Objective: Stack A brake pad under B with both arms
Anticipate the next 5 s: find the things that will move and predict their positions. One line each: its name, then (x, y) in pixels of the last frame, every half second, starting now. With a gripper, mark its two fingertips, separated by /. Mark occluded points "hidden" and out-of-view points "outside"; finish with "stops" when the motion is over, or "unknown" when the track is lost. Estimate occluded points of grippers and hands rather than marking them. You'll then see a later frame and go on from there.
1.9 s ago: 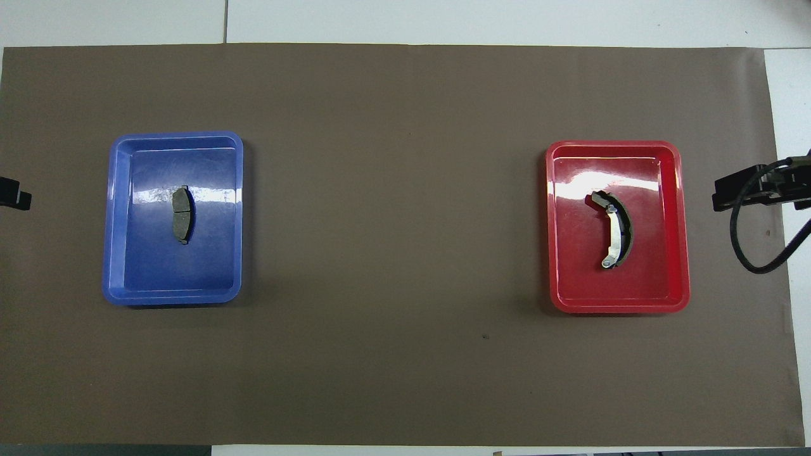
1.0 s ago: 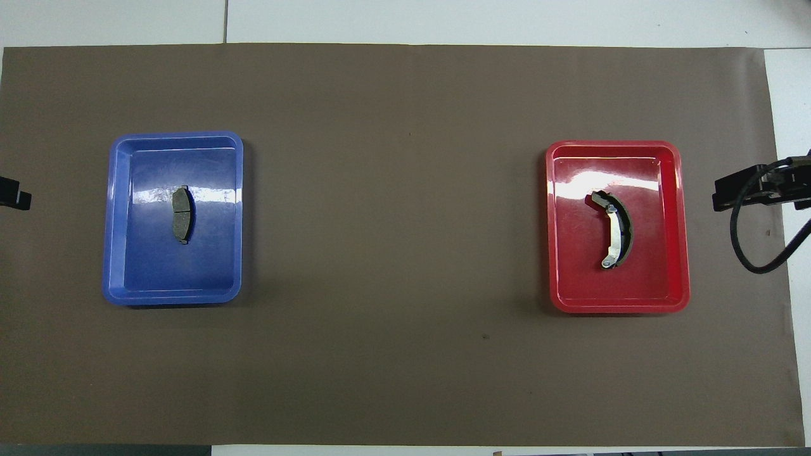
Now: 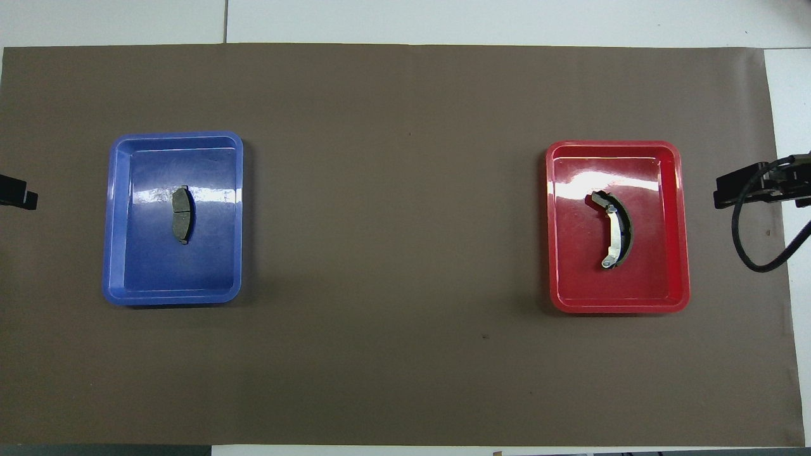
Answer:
small grey brake pad: (182, 214) (182, 214) (182, 214) (182, 214) (181, 214) (177, 211) (188, 194) (311, 206) (371, 223) stops
curved metal brake shoe: (615, 229) (615, 229) (615, 229) (615, 229) (615, 229) (615, 229) (615, 229) (613, 232) (623, 215) (606, 207) (561, 215)
robot's left gripper: (20, 199)/outside (114, 195)/(58, 195) (181, 209)/(134, 211) (201, 208)/(158, 211) (198, 209)/(164, 211) (179, 208)/(160, 208) (188, 187)/(169, 186) (318, 195)/(300, 196) (376, 215)/(359, 216) (385, 211)/(351, 215) (287, 177)/(239, 183)
robot's right gripper: (800, 197)/(723, 198) (798, 195)/(722, 196) (788, 193)/(714, 194) (695, 200)/(638, 204) (645, 220)/(599, 225) (639, 224)/(596, 227) (633, 227)/(597, 231) (627, 228)/(607, 230) (637, 215)/(616, 215) (621, 205)/(599, 206) (575, 211)/(553, 215)

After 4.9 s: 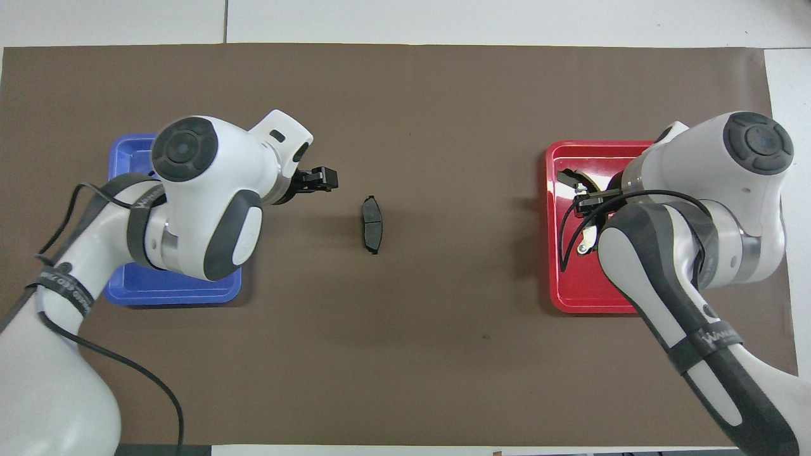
curved metal brake shoe: (587, 210) (466, 231) hidden (374, 225) stops
robot's left gripper: (319, 181)/(273, 189) (164, 175)/(113, 177) (72, 180)/(11, 175) (57, 187)/outside (53, 187)/outside (55, 192)/outside stops
robot's right gripper: (597, 208)/(575, 211) (479, 231)/(456, 233) (407, 223)/(385, 223) (393, 221)/(372, 221) (389, 225)/(368, 225) (391, 224)/(371, 224) (391, 225)/(371, 225) (392, 224)/(368, 225) (404, 217)/(359, 217) (527, 169)/(474, 159) (680, 159)/(618, 150)

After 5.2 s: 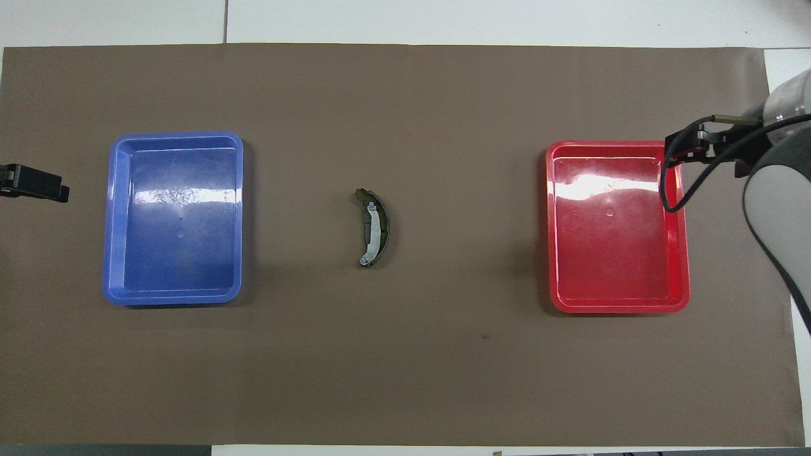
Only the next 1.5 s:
robot's right gripper: (736, 168)/(670, 159) (808, 219)/(732, 206) (800, 209)/(725, 205) (804, 209)/(730, 205)

